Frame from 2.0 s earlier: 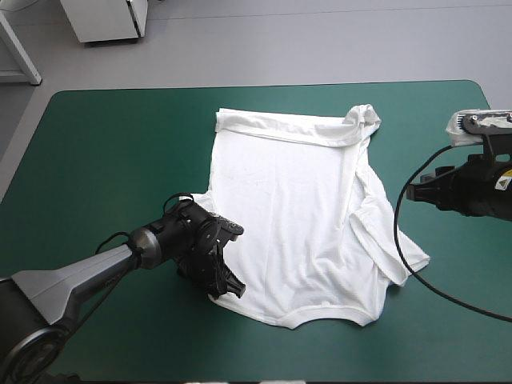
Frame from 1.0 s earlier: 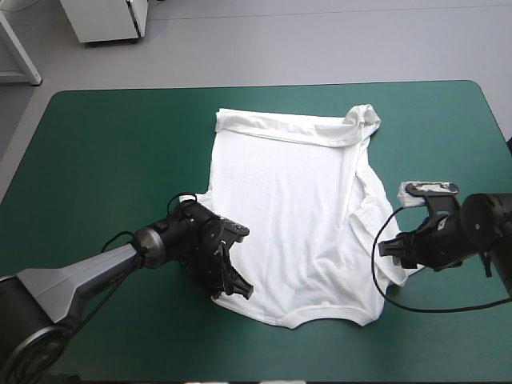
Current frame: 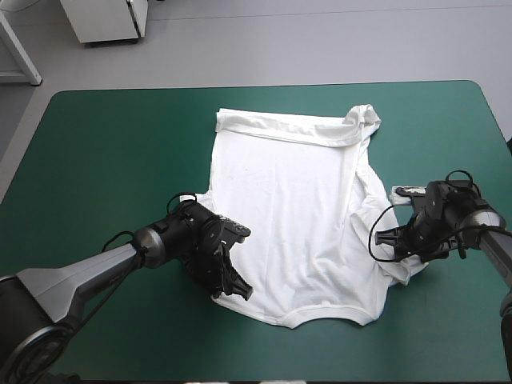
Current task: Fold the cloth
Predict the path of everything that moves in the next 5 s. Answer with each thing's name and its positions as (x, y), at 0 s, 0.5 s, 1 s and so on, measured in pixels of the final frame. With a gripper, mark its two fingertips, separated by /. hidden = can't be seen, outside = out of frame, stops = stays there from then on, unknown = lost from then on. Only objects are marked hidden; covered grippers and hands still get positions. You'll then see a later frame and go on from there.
white t-shirt: (297, 220) (297, 201) (300, 156) (294, 121) (276, 144) (288, 193) (282, 202) stops
left gripper: (206, 286)/(213, 292) (215, 243)/(222, 248) (201, 148)/(208, 152) (175, 53)/(183, 58) outside (174, 18)/(181, 23) (186, 100)/(192, 103) (191, 119)/(198, 122) (163, 123)/(180, 129) (130, 125)/(160, 133) (98, 126)/(140, 137)
right gripper: (410, 262)/(416, 262) (403, 214)/(409, 215) (413, 131)/(420, 131) (432, 58)/(440, 56) outside (381, 21)/(389, 20) (357, 109)/(363, 108) (352, 122)/(359, 121) (364, 135)/(378, 135) (377, 149)/(401, 150) (391, 163)/(423, 165)

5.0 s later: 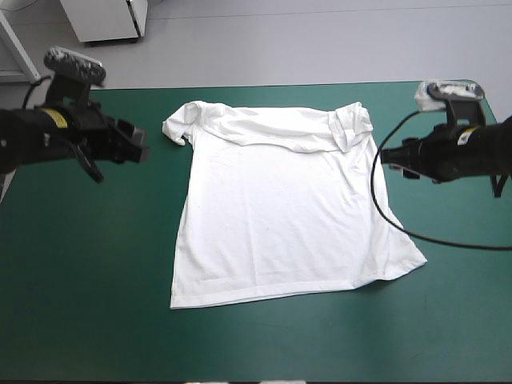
white t-shirt: (284, 205) (284, 205) (284, 205) (284, 205) (284, 205) (284, 205) (284, 205) (284, 205) (285, 193) (288, 159) (291, 126)
left gripper: (94, 126)/(138, 138) (123, 192)/(160, 204) (152, 259)/(183, 270) (163, 279)/(186, 288) (170, 290)/(184, 296) (176, 299)/(182, 302) (176, 299)/(182, 302) (176, 299)/(182, 302) (169, 264)/(175, 267) (149, 170)/(156, 174) (129, 75)/(137, 80)
right gripper: (392, 165)/(426, 166) (405, 197)/(437, 198) (418, 229)/(448, 230) (420, 234)/(449, 235) (418, 232)/(448, 234) (416, 233)/(447, 236) (412, 246)/(440, 250) (414, 258)/(433, 260) (425, 229)/(431, 229) (436, 139)/(443, 138) (446, 48)/(454, 46)

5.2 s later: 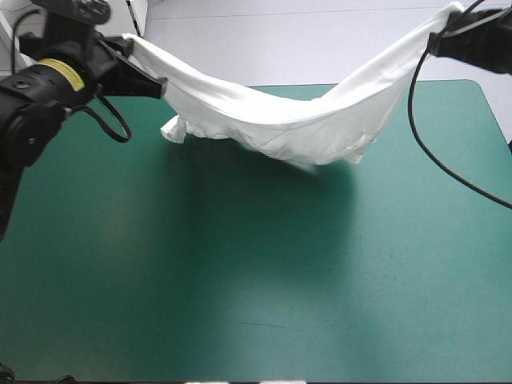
white t-shirt: (292, 114) (288, 100) (284, 86) (279, 71) (258, 66) (275, 123) (272, 142) (274, 178) (276, 215) (277, 220) (277, 220)
left gripper: (122, 38)/(130, 43) outside outside outside outside (178, 133)/(184, 136) (169, 198)/(175, 201) (151, 265)/(157, 267) (133, 331)/(139, 334) (117, 339)/(143, 344) (95, 256)/(134, 261)
right gripper: (450, 13)/(458, 10) outside outside outside outside (378, 141)/(384, 141) (385, 193)/(391, 193) (397, 257)/(403, 257) (409, 321)/(415, 321) (405, 328)/(432, 330) (413, 253)/(447, 254)

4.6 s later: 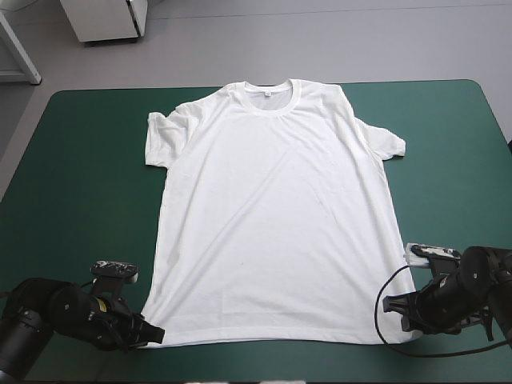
white t-shirt: (277, 220) (277, 220) (277, 220) (277, 220) (277, 220) (277, 220) (277, 220) (277, 220) (277, 220) (272, 207) (270, 181)
left gripper: (113, 338)/(145, 344) (95, 243)/(135, 248) (135, 181)/(167, 184) (141, 182)/(172, 187) (148, 184)/(178, 189) (164, 184)/(174, 187) (167, 184)/(174, 186) (167, 184)/(174, 186) (168, 182)/(175, 184) (161, 149)/(167, 152) (146, 96)/(152, 99)
right gripper: (403, 327)/(437, 330) (414, 242)/(448, 243) (414, 205)/(446, 205) (414, 204)/(446, 204) (414, 204)/(446, 204) (402, 188)/(433, 190) (377, 166)/(405, 167) (369, 177)/(395, 178) (370, 180)/(383, 180) (374, 152)/(380, 151) (385, 101)/(391, 101)

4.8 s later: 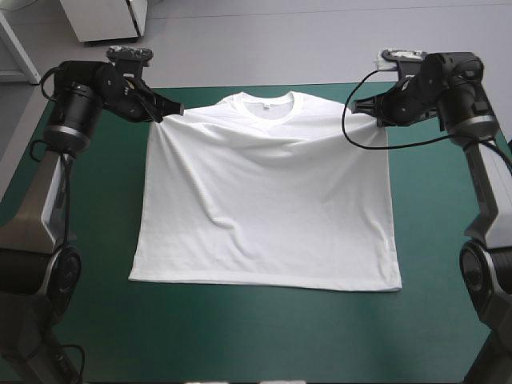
white t-shirt: (268, 194) (271, 167) (275, 140) (275, 133) (272, 138) (270, 156) (273, 212) (277, 234) stops
left gripper: (152, 117)/(158, 119) (139, 75)/(146, 78) (126, 33)/(134, 36) (132, 54)/(139, 58) (150, 118)/(157, 120) (161, 191)/(167, 193) (145, 277)/(151, 279) (131, 279)/(148, 283) (118, 234)/(147, 239) (115, 208)/(144, 211) (130, 206)/(148, 208)
right gripper: (376, 122)/(382, 122) (394, 79)/(401, 78) (412, 35)/(420, 34) (406, 55)/(413, 54) (383, 117)/(390, 116) (370, 189)/(376, 189) (390, 278)/(396, 278) (394, 285)/(411, 286) (392, 228)/(422, 229) (397, 192)/(427, 194) (397, 192)/(428, 194)

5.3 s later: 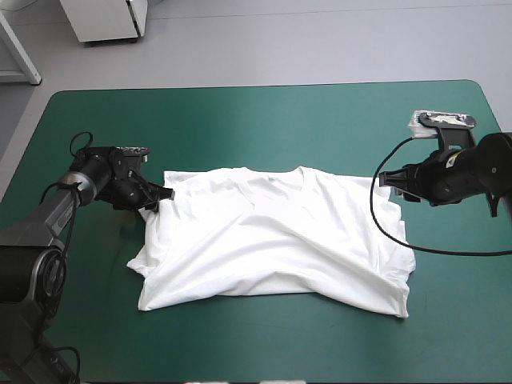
left gripper: (144, 207)/(150, 209) (146, 194)/(152, 196) (169, 186)/(175, 188) (215, 197)/(223, 200) (216, 193)/(233, 199) (203, 183)/(227, 191) (176, 175)/(202, 183) (163, 176)/(190, 183) (164, 174)/(191, 181) stops
right gripper: (398, 192)/(428, 194) (399, 192)/(429, 194) (400, 192)/(431, 194) (402, 192)/(432, 194) (403, 191)/(433, 193) (410, 196)/(440, 199) (413, 227)/(441, 232) (401, 251)/(424, 256) (389, 241)/(404, 244) (377, 232)/(383, 232) (356, 234)/(362, 235)

